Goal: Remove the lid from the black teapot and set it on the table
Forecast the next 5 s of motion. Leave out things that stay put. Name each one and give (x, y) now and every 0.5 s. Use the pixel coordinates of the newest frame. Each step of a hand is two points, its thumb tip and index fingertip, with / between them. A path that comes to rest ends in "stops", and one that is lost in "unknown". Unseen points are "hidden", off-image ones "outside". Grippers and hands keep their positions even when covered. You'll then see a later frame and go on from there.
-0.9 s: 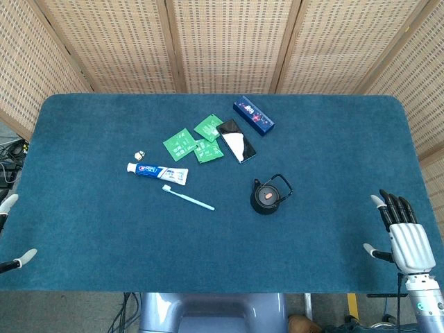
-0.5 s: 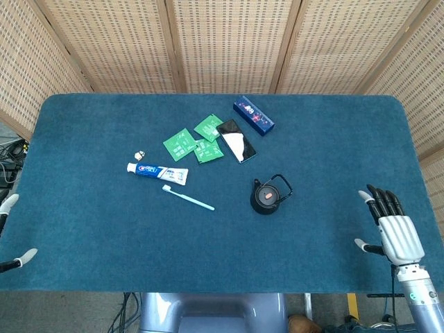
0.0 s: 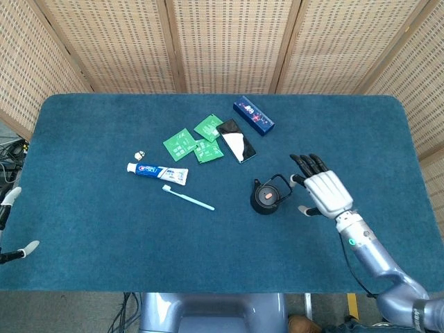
black teapot lid: (268, 196) (268, 196) (268, 196) (268, 196) (268, 195) (268, 193) (268, 195) (274, 223) (270, 235) stops
left robot hand: (38, 242)/(20, 188) (39, 239)/(22, 186) (40, 239)/(23, 186) (41, 240)/(25, 187) (42, 239)/(27, 187) (43, 240)/(28, 187) (43, 242)/(27, 187) (40, 245)/(23, 191) (38, 247)/(20, 193) (39, 248)/(23, 194) (42, 253)/(27, 198)
right robot hand: (300, 207)/(292, 185) (268, 208)/(256, 187) (269, 206)/(259, 189) (272, 205)/(264, 190) (272, 204)/(265, 191) (272, 202)/(266, 190) (272, 202)/(267, 192) (279, 227)/(274, 219) (278, 242)/(268, 230) (291, 240)/(272, 210) (321, 230)/(309, 186)

